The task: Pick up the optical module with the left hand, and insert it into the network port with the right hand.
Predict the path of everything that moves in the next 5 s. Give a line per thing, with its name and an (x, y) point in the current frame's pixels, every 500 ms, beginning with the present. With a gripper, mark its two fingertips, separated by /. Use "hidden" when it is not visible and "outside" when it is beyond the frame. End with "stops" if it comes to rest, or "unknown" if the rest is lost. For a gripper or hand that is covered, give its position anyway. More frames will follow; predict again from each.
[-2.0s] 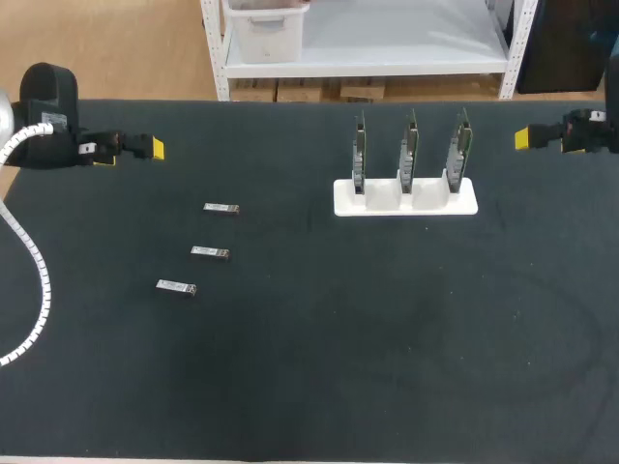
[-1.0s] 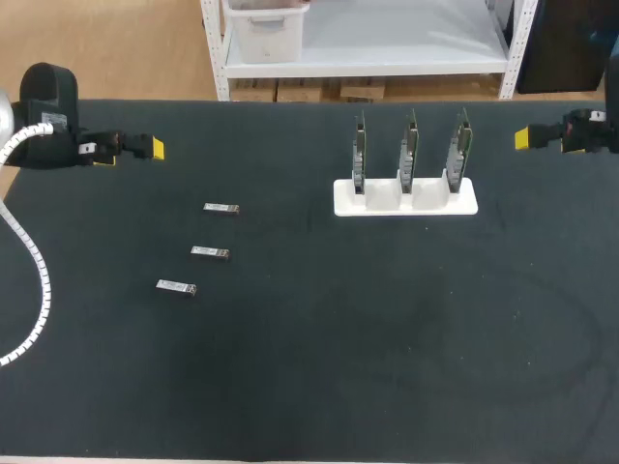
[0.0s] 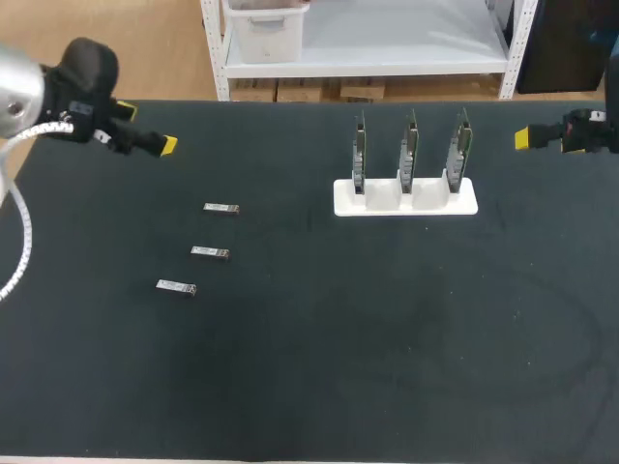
silver optical module: (221, 208) (221, 208) (221, 208) (221, 208) (221, 208) (221, 208) (222, 207) (222, 205) (245, 128) (272, 81) (307, 82)
robot's left gripper: (131, 117)/(169, 145) (180, 118)/(196, 163) (208, 149)/(201, 198) (206, 167)/(194, 211) (209, 184)/(197, 226) (218, 193)/(207, 235) (218, 198)/(212, 225) (214, 207)/(213, 213) (234, 131)/(237, 136) (259, 77)/(263, 81) (304, 78)/(308, 79)

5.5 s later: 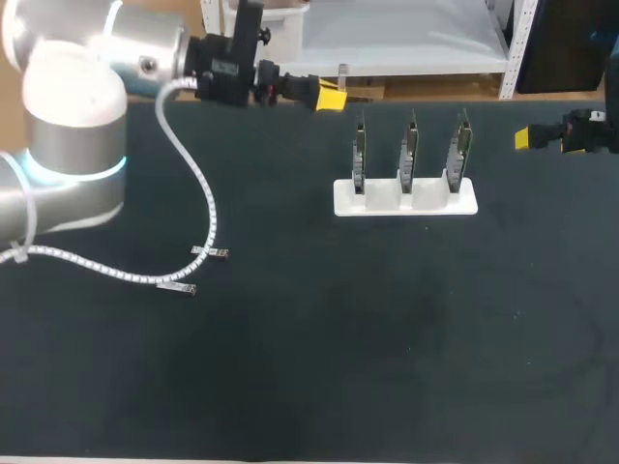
silver optical module: (341, 82) (364, 82) (359, 85) (365, 85) (358, 97) stops
robot's left gripper: (342, 98)/(343, 101) (367, 93)/(369, 97) (363, 94)/(365, 99) (367, 93)/(368, 98) (359, 104)/(360, 110) stops
robot's right gripper: (520, 145)/(563, 149) (520, 145)/(563, 149) (520, 145)/(563, 149) (520, 145)/(563, 149) (520, 145)/(563, 149) (520, 145)/(563, 149) (520, 145)/(563, 149) (520, 145)/(563, 149) (531, 117)/(570, 102) (493, 92)/(516, 60) (449, 90)/(451, 48)

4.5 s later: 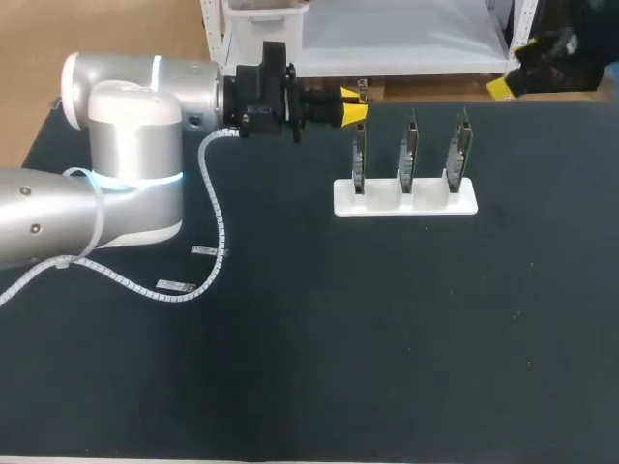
robot's left gripper: (364, 104)/(365, 110) (364, 104)/(365, 110) (364, 104)/(365, 110) (364, 104)/(365, 110) (364, 104)/(365, 110) (364, 104)/(365, 110) (364, 104)/(365, 110) (364, 104)/(365, 110) (364, 104)/(365, 110) (364, 105)/(365, 111) (360, 87)/(365, 125)
robot's right gripper: (493, 92)/(516, 60) (449, 90)/(451, 48) (427, 85)/(422, 57) (408, 90)/(404, 60) (396, 97)/(393, 64) (379, 104)/(374, 71) (366, 104)/(360, 73) (362, 105)/(356, 75) (359, 97)/(357, 83) (358, 92)/(358, 88) (361, 94)/(361, 90)

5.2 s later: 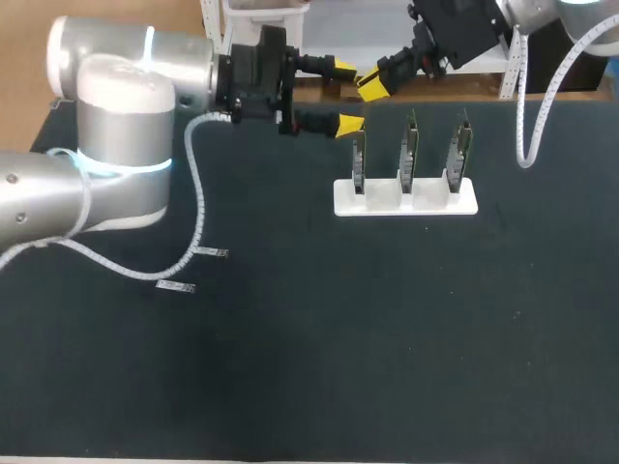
robot's left gripper: (355, 77)/(359, 122) (339, 88)/(342, 130) (338, 103)/(339, 142) (340, 117)/(339, 156) (340, 130)/(337, 170) stops

